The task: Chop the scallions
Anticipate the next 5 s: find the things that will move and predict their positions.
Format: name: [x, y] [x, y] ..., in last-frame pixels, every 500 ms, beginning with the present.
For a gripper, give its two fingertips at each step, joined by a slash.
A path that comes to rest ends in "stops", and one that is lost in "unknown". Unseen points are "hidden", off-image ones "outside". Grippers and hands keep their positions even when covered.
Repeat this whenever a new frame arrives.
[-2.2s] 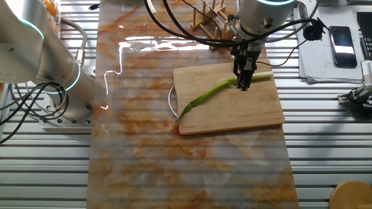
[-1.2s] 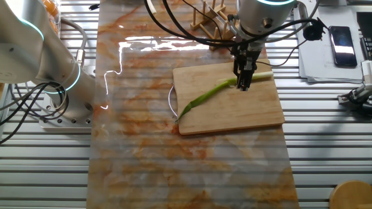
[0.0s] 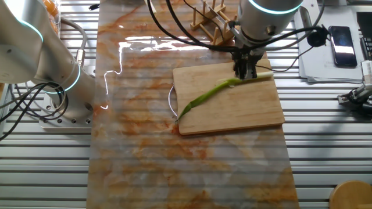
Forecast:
gripper: [237, 69]/[238, 78] [241, 68]/[241, 68] [247, 58]/[247, 58] [251, 45]/[251, 45] [252, 42]/[252, 42] [251, 43]/[251, 43] [251, 43]/[251, 43] [252, 43]/[252, 43] [247, 34]/[247, 34] [244, 27]/[244, 27] [244, 22]/[244, 22]

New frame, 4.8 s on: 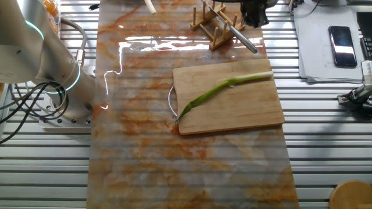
gripper: [244, 24]/[244, 24] [245, 17]/[245, 17] [245, 12]/[245, 12] [243, 9]/[243, 9] [233, 8]/[236, 6] [220, 10]/[229, 5] [219, 12]/[226, 8] [220, 12]/[225, 10] [220, 12]/[225, 10] [217, 14]/[226, 8] [214, 20]/[223, 13]

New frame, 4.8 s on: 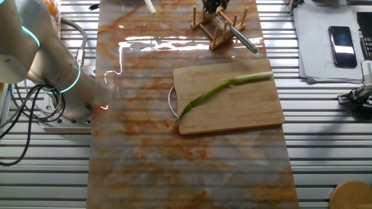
gripper: [213, 18]/[222, 11] [221, 20]/[230, 14] [222, 19]/[226, 15] [219, 19]/[225, 15] [217, 22]/[225, 16] [217, 24]/[225, 18] [217, 26]/[224, 21] [219, 27]/[223, 24] [219, 27]/[223, 24] [217, 28]/[224, 22] [219, 28]/[223, 24]

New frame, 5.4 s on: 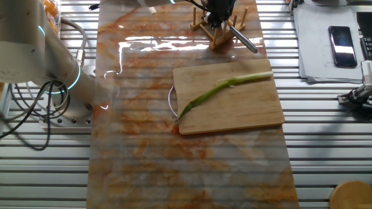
steel kitchen knife: [230, 27] [230, 27] [230, 27] [231, 27] [232, 27] [232, 27] [232, 26] [232, 24] [231, 20] [230, 16] [231, 10]
gripper: [221, 30]/[225, 26] [221, 29]/[225, 25] [221, 29]/[225, 26] [223, 30]/[227, 27] [221, 29]/[225, 25] [221, 28]/[225, 24] [222, 29]/[226, 26] [224, 27]/[225, 27] [223, 22]/[223, 21] [224, 16]/[224, 16] [224, 9]/[224, 9]

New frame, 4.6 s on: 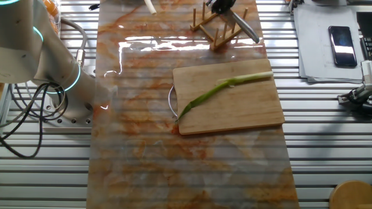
steel kitchen knife: [230, 15] [231, 9] [233, 9] [234, 8] [236, 21] [238, 33] [239, 39] [239, 41] [245, 47] [255, 57] [264, 68]
gripper: [224, 14]/[224, 14] [223, 9]/[224, 9] [225, 6]/[225, 6] [232, 8]/[232, 8] [238, 19]/[238, 19] [243, 38]/[243, 39] [244, 39]/[244, 39] [244, 39]/[244, 39] [248, 46]/[249, 46] [256, 58]/[256, 58] [259, 68]/[259, 68]

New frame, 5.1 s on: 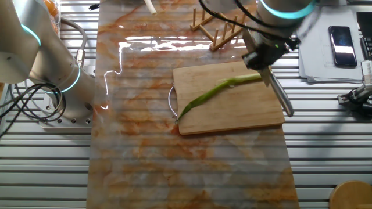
steel kitchen knife: [266, 70] [267, 70] [265, 63] [264, 62] [264, 65] [263, 69] [263, 71] stops
gripper: [260, 69]/[260, 69] [261, 67]/[261, 67] [260, 61]/[260, 61] [259, 62]/[259, 62] [258, 70]/[258, 70] [259, 71]/[259, 71] [259, 69]/[259, 69] [258, 68]/[259, 68] [258, 71]/[258, 71] stops

